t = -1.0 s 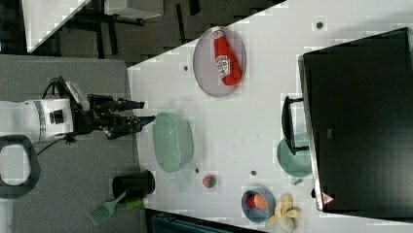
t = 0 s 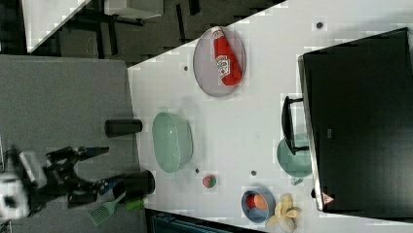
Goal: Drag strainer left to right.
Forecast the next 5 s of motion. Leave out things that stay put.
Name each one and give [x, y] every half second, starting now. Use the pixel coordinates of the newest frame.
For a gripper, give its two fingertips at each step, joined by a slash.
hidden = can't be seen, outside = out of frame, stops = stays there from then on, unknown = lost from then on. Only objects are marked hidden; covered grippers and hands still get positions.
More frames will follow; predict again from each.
green oval strainer: [172, 142] [172, 142] [172, 142] [172, 143] [176, 144] [181, 144] [186, 145] [198, 142] [217, 134] [233, 132] [246, 135]
black robot gripper: [108, 149]/[124, 178] [130, 147]/[141, 173] [151, 145]/[158, 168] [170, 141]/[174, 164] [181, 136]/[183, 162] [186, 134]/[189, 161] [192, 132]/[195, 159] [205, 127]/[208, 156] [227, 118]/[231, 149] [247, 115]/[249, 148] [263, 118]/[265, 152]

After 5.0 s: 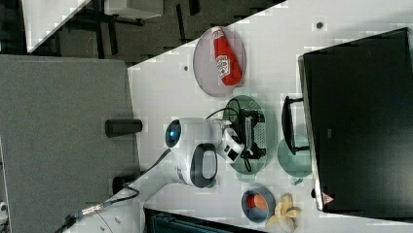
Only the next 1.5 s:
black robot gripper: [265, 118]/[266, 153] [230, 125]/[235, 154] [179, 131]/[190, 160] [143, 136]/[157, 164]

